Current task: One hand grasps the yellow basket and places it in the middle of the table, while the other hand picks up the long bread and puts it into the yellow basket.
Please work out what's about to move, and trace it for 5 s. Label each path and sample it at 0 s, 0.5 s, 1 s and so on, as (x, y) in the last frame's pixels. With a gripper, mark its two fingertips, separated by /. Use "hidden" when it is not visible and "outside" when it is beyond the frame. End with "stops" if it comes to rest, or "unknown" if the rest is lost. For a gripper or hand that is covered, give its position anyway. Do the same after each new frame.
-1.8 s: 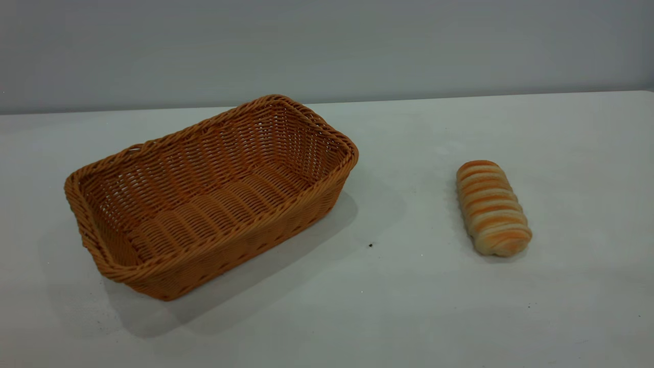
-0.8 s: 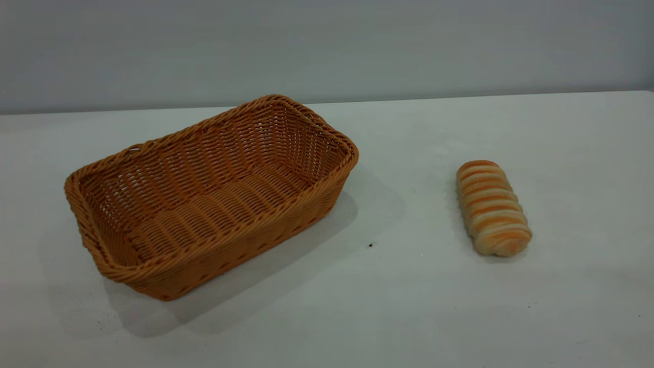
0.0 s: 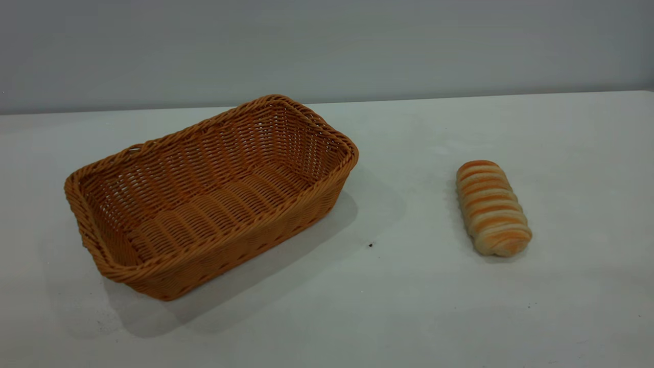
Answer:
yellow-brown wicker basket: (213, 196) (213, 196) (213, 196) (213, 196) (217, 196) (225, 199) (246, 202) (276, 204) stops
robot's left gripper: outside outside outside/(19, 176) (56, 244)/(101, 223) (77, 252)/(113, 235) (96, 229)/(106, 224) (126, 200)/(135, 197) (165, 197)/(173, 195) (146, 186)/(177, 179) (51, 36)/(98, 31) outside
robot's right gripper: outside outside outside outside outside outside outside outside outside outside (539, 106)/(571, 98)

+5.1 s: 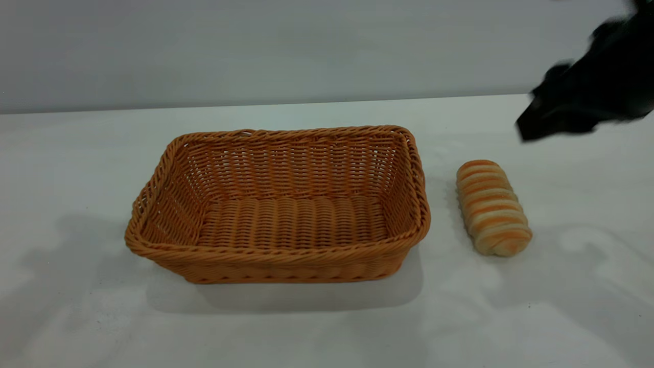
long striped bread: (493, 208) (492, 207) (481, 190) (385, 195) (339, 198) stops
robot's right gripper: (526, 129)/(556, 122) (490, 209)/(512, 203) (495, 176)/(497, 176) (363, 82)/(366, 80) (341, 78)/(362, 71) outside outside outside outside outside outside

